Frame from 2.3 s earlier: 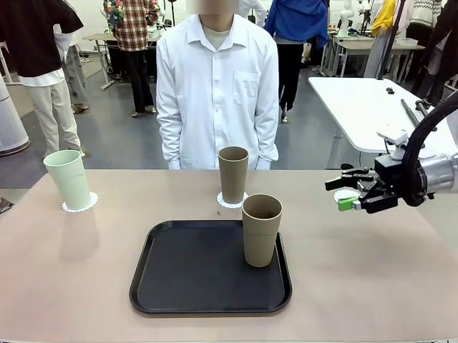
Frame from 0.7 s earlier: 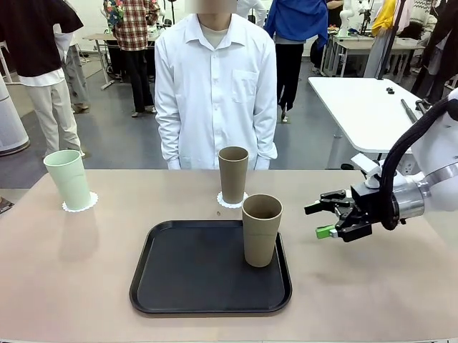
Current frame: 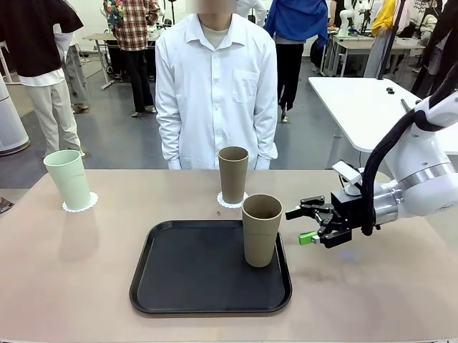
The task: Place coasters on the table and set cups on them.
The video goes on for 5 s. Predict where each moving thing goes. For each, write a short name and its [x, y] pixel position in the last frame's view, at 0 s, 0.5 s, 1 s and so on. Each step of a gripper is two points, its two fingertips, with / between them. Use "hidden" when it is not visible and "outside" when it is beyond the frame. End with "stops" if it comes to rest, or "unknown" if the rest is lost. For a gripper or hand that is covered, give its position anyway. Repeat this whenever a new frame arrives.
brown plastic cup: [261, 230] [261, 230] [261, 230] [261, 230] [260, 230] [258, 229] [257, 228] [276, 189] [308, 129] [325, 124] [342, 119]
robot's right gripper: [286, 220]/[302, 243] [275, 220]/[290, 242] [266, 229]/[280, 250] [260, 233]/[275, 255] [252, 234]/[267, 256] [239, 242]/[249, 258] [243, 248]/[244, 250] [261, 194]/[269, 211] [289, 140]/[297, 156] [288, 142]/[297, 158] [304, 133]/[310, 146]

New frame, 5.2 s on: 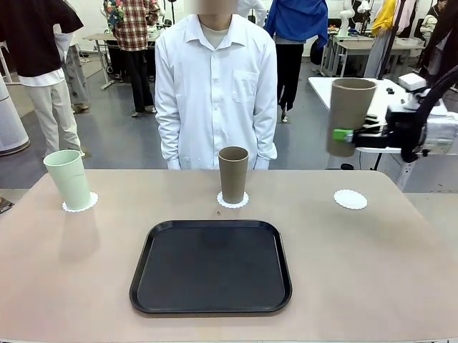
brown plastic cup: [348, 116] [377, 103] [389, 100] [389, 101] [387, 103] [378, 127] [366, 159] [361, 164] [359, 167] [357, 171] [355, 173]
robot's right gripper: [330, 123]/[333, 133] [359, 108]/[358, 114] [365, 109]/[363, 115] [364, 110]/[363, 115] [364, 110]/[363, 115] [354, 138]/[353, 144] [345, 165]/[345, 173] [339, 169]/[340, 177] [339, 170]/[340, 178] [335, 177]/[337, 186] [335, 177]/[337, 186]

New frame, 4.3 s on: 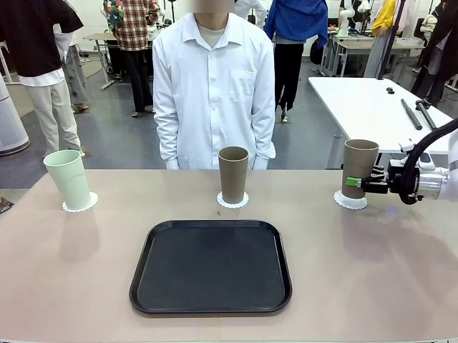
robot's right gripper: [337, 173]/[339, 182] [335, 178]/[337, 187] [334, 178]/[337, 187] [334, 178]/[337, 189] [336, 181]/[340, 193] [338, 185]/[342, 197] [345, 184]/[349, 196] [359, 183]/[363, 195] [388, 178]/[379, 187] [394, 178]/[379, 188] [404, 166]/[383, 181]

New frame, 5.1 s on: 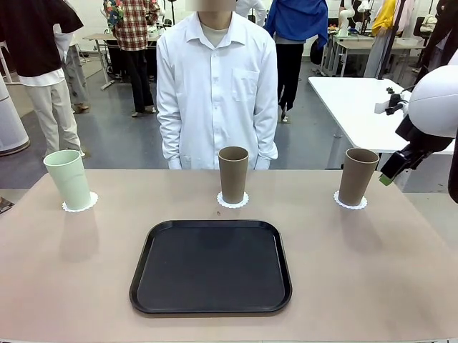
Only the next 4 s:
robot's right gripper: [402, 168]/[380, 182] [402, 167]/[381, 181] [402, 167]/[380, 181] [407, 174]/[386, 183] [445, 180]/[444, 160] [456, 189]/outside [444, 203]/[453, 176] stops

